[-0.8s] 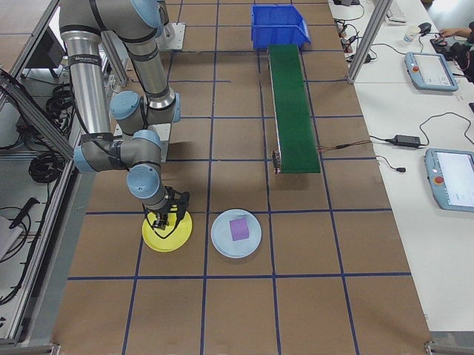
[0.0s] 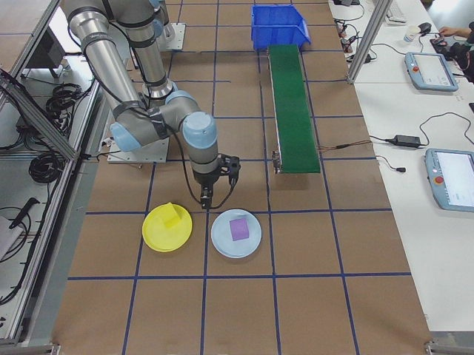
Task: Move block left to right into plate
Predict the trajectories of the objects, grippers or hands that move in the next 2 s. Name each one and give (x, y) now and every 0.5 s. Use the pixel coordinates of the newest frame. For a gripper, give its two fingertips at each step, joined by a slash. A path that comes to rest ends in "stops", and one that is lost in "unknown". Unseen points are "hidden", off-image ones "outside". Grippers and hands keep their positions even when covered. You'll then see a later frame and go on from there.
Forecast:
robot's right gripper: (221, 173)/(219, 196) (244, 100)/(247, 119) (248, 42)/(249, 57) (243, 32)/(245, 47) (241, 41)/(242, 56)

